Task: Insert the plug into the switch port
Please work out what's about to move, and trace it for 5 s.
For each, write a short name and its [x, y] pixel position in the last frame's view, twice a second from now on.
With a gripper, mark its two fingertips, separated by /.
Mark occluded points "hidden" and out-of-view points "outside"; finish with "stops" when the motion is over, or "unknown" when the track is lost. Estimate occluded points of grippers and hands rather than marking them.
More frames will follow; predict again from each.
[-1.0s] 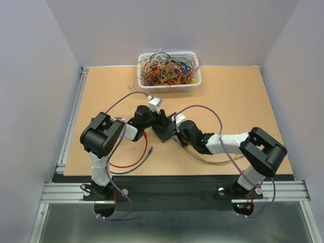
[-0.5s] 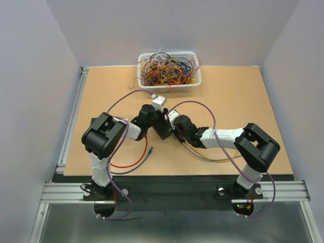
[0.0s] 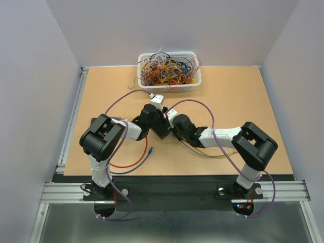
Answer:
black network switch: [164, 125] [165, 125] [166, 124] [161, 123] [157, 125] [157, 125] [164, 128] [168, 130] stops
yellow ethernet cable: [211, 154] [214, 151] [215, 151] [210, 141] [206, 130] [205, 128] [211, 126] [214, 125] stops
gray ethernet cable: [212, 155] [214, 153] [215, 152] [212, 143] [208, 131] [208, 130] [214, 129] [216, 128] stops
robot's left gripper: [161, 116]/[170, 118] [157, 116]/[167, 116] [149, 115]/[160, 115] [152, 118]/[162, 118] [147, 124]/[157, 123] [146, 123]/[156, 123] [154, 129]/[163, 127] [152, 123]/[163, 121] [122, 118]/[136, 115] [111, 124]/[125, 120] [108, 123]/[122, 119]
robot's right gripper: [174, 131]/[175, 130] [170, 119]/[178, 114] [179, 117]/[189, 115] [168, 119]/[177, 118] [160, 121]/[167, 119] [161, 117]/[170, 114] [180, 109]/[193, 106] [188, 120]/[201, 116] [190, 127]/[201, 121] [196, 129]/[208, 126] [196, 135]/[208, 130]

